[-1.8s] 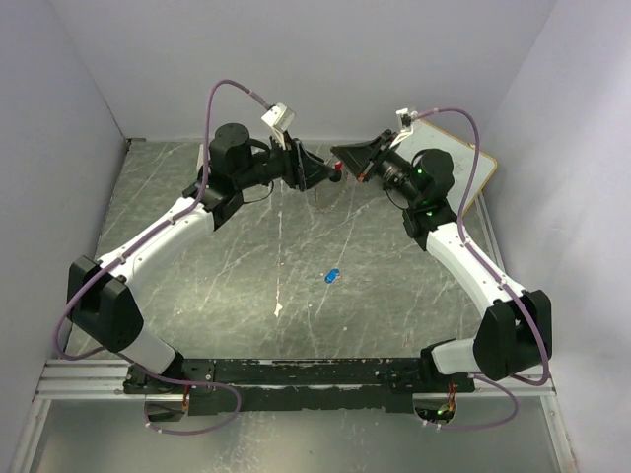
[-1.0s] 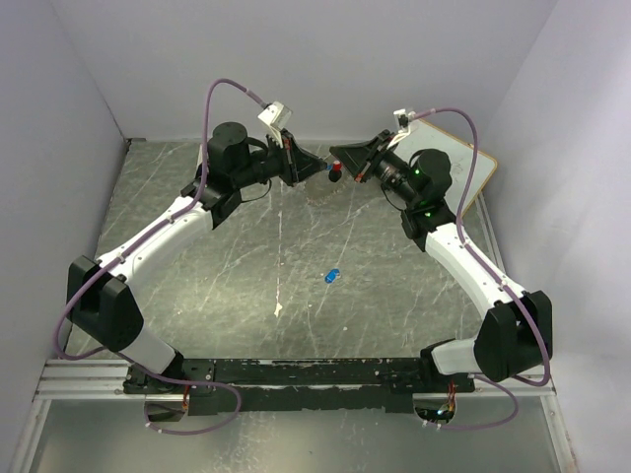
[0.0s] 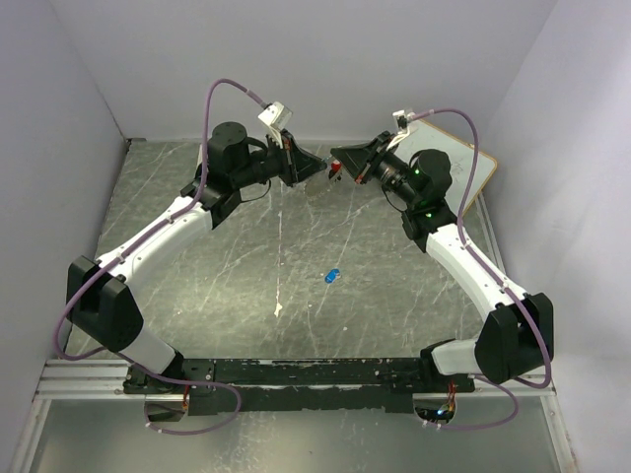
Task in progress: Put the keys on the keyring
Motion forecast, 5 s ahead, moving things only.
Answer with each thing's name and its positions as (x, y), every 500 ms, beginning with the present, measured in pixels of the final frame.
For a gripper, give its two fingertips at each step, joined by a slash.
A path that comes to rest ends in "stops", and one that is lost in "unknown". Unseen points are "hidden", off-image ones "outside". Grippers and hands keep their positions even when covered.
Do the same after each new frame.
large metal keyring: (317, 178) (313, 178) (309, 170) (287, 166) (283, 173) (280, 174) (278, 174) (275, 176) (276, 176) (281, 180) (287, 183)
key with blue tag: (332, 275) (332, 275) (332, 275) (332, 275) (332, 275) (332, 275) (332, 275) (331, 275) (330, 255) (326, 216) (321, 192)
key with blue tag: (330, 165) (332, 173) (325, 164) (296, 158) (293, 164) (290, 167) (287, 167) (284, 168) (284, 169) (292, 172) (298, 176)
robot's left gripper: (326, 165)/(326, 165) (326, 167)/(326, 167) (318, 154)/(318, 154) (290, 148)/(290, 148) (285, 159)/(285, 159) (282, 158)/(282, 158) (279, 157)/(279, 157) (277, 158)/(277, 158) (278, 158)/(278, 158) (283, 163)/(283, 163) (287, 169)/(287, 169)
robot's right gripper: (332, 149)/(333, 149) (329, 150)/(342, 145) (352, 145)/(371, 139) (338, 228)/(350, 224) (328, 281)/(339, 278) (330, 271)/(340, 268) (330, 271)/(339, 268) (334, 272)/(337, 271) (329, 252)/(331, 252) (335, 202)/(336, 201) (321, 182)/(322, 181)

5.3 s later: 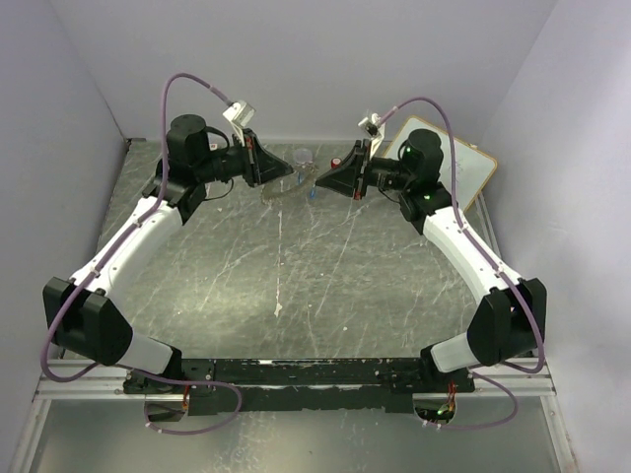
large metal keyring: (289, 184) (291, 189) (291, 188) (290, 188) (290, 187) (289, 187) (288, 184) (290, 176) (293, 169) stops
key with blue tag: (313, 191) (309, 184) (309, 183) (310, 181) (310, 180) (310, 181) (310, 181) (310, 175) (309, 168) (309, 165) (307, 163)
key with blue tag: (300, 178) (306, 185) (306, 185) (307, 184) (307, 184) (307, 184) (308, 183) (308, 176) (307, 169) stops
robot's left gripper: (292, 169)/(292, 169) (303, 175)/(303, 175) (304, 175)/(304, 175) (304, 173)/(304, 173) (304, 173)/(304, 173) (304, 173)/(304, 173) (304, 172)/(304, 172) (302, 162)/(302, 162) (301, 156)/(301, 156) stops
robot's right gripper: (316, 181)/(316, 180) (313, 174)/(313, 173) (312, 172)/(312, 171) (311, 170)/(312, 170) (312, 167)/(312, 166) (314, 165)/(314, 164) (314, 166)/(315, 166) (315, 168)/(315, 168) (318, 167)/(320, 164) (312, 171)/(317, 163) (303, 172)/(311, 164)

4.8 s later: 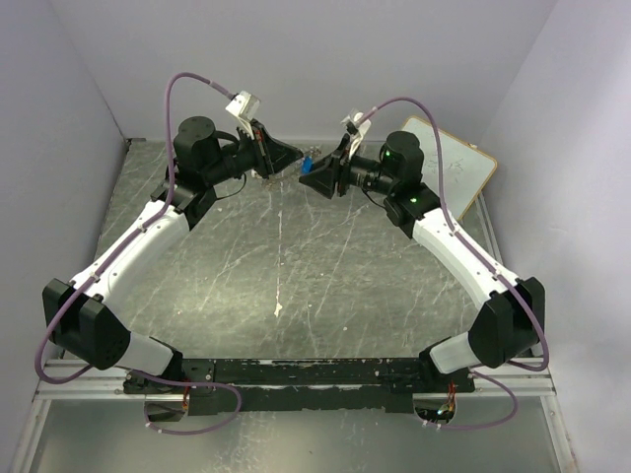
large metal keyring: (292, 167) (293, 165) (293, 164) (294, 167) (295, 173) (293, 191) (292, 170) (319, 180) (321, 181) (321, 183) (327, 188)
key with blue tag: (307, 165) (307, 162) (308, 160) (307, 165) (304, 175) (303, 174) (309, 152) (321, 146) (329, 152) (330, 160) (330, 163)
key with blue tag: (306, 166) (306, 164) (306, 163) (306, 166) (306, 171) (302, 181) (304, 160) (314, 165) (324, 172) (315, 177) (320, 183)
robot's left gripper: (302, 153)/(302, 153) (302, 152)/(302, 152) (301, 151)/(301, 151) (302, 148)/(302, 148) (301, 154)/(301, 154) (291, 150)/(303, 154) (275, 144)/(291, 148) (274, 149)/(290, 153) (279, 152)/(294, 158) (305, 163)/(315, 173) (315, 168)/(325, 180)
robot's right gripper: (300, 177)/(307, 168) (307, 169)/(312, 164) (309, 165)/(310, 164) (298, 178)/(299, 177) (301, 184)/(302, 183) (302, 178)/(303, 177) (308, 156)/(309, 156) (323, 152)/(324, 151) (332, 157)/(333, 155) (332, 166)/(333, 165) (333, 168)/(334, 167)

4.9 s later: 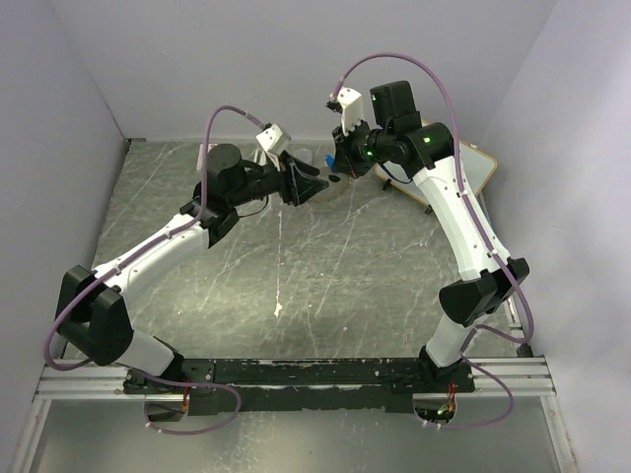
large metal keyring: (327, 186) (324, 194) (321, 192) (324, 192) (342, 201) (336, 188) (335, 194) (340, 204) (335, 204) (344, 204) (344, 200)
key with blue tag: (330, 163) (330, 163) (331, 168) (334, 171) (341, 170) (349, 165) (351, 165) (348, 172) stops
key with blue tag: (319, 181) (321, 192) (318, 195) (329, 185) (335, 191) (332, 191) (339, 190) (345, 203) (338, 203) (347, 202) (347, 199)
robot's left gripper: (318, 170)/(327, 182) (302, 158)/(314, 172) (307, 165)/(315, 175) (318, 170)/(325, 181) (303, 160)/(311, 170) (306, 162)/(313, 171) (320, 166)/(325, 177) (330, 181)/(333, 192) (343, 186)/(346, 196) (344, 182)/(346, 191) (337, 178)/(342, 188)
robot's right gripper: (333, 168)/(334, 167) (333, 169)/(334, 168) (334, 174)/(335, 173) (338, 177)/(339, 175) (345, 174)/(345, 172) (354, 167)/(355, 165) (354, 168)/(354, 166) (350, 173)/(350, 171) stops

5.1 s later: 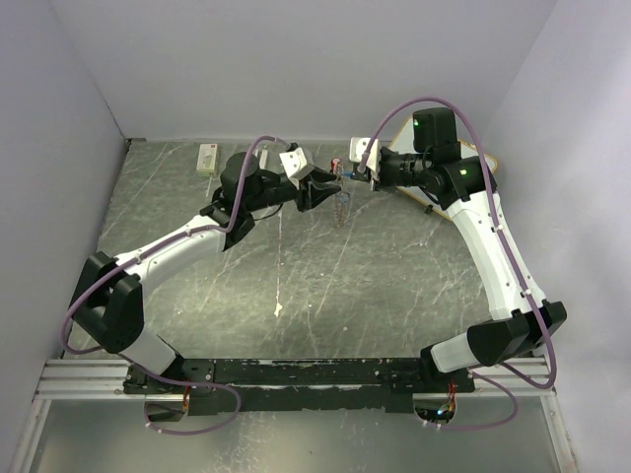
large metal keyring: (341, 197) (339, 206) (341, 210) (338, 208) (337, 201) (333, 191) (323, 188) (314, 180) (303, 167) (306, 174) (305, 179)
key with blue tag: (347, 175) (348, 176) (347, 177) (348, 178) (348, 177) (346, 176) (341, 176) (324, 170) (298, 163) (302, 169) (302, 172)
key with blue tag: (344, 198) (343, 205) (345, 209) (342, 205) (330, 200) (323, 189) (317, 188) (306, 181) (294, 166) (306, 166) (308, 169)
robot's left gripper: (336, 177)/(341, 188) (334, 173)/(341, 189) (338, 178)/(342, 192) (341, 182)/(342, 185) (339, 176)/(339, 176) (328, 162)/(328, 162) (320, 163)/(320, 163) (315, 160)/(315, 160) (295, 143)/(295, 143) (297, 144)/(297, 144) (302, 150)/(302, 150)
robot's right gripper: (351, 176)/(351, 174) (350, 177)/(350, 175) (350, 179)/(350, 177) (350, 179)/(351, 177) (351, 177)/(352, 175) (353, 176)/(353, 175) (347, 182)/(348, 180) (344, 178)/(344, 176) (346, 168)/(356, 152) (320, 156)/(327, 143) (304, 152)/(308, 144)

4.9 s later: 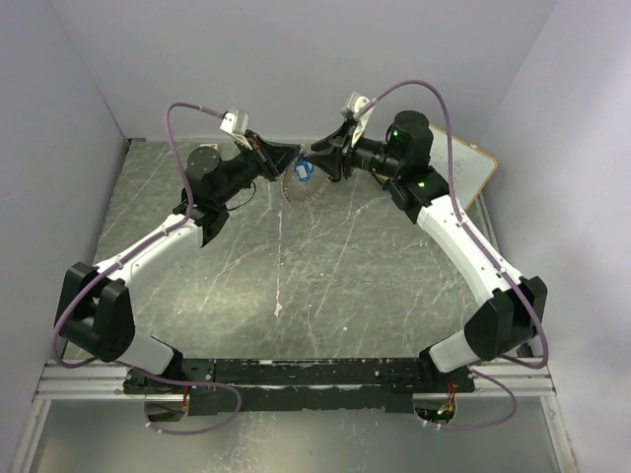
large metal keyring: (306, 178) (305, 179) (303, 176) (302, 175) (302, 177) (304, 180) (308, 184) (317, 185) (322, 190) (318, 200) (315, 205)
key with blue tag: (302, 171) (303, 174) (302, 174) (302, 173) (301, 175) (302, 179) (307, 183) (315, 182) (318, 189) (320, 195) (320, 199)
key with blue tag: (308, 169) (310, 169) (309, 168) (309, 168) (307, 170) (308, 174) (313, 179) (320, 179) (323, 185) (323, 192) (324, 195)
robot's left gripper: (300, 148)/(300, 148) (304, 152)/(304, 152) (304, 151)/(304, 151) (304, 151)/(304, 151) (304, 154)/(304, 154) (303, 158)/(303, 158) (297, 145)/(307, 153) (297, 159)/(307, 173) (305, 167)/(312, 184) (315, 175)/(318, 189) (318, 176)/(320, 188)
robot's right gripper: (305, 156)/(310, 147) (303, 147)/(307, 141) (304, 149)/(307, 144) (305, 149)/(305, 148) (304, 152)/(305, 151) (305, 155)/(306, 154) (309, 163)/(309, 162) (316, 159)/(316, 158) (322, 167)/(322, 165) (322, 174)/(323, 172) (321, 178)/(322, 176)

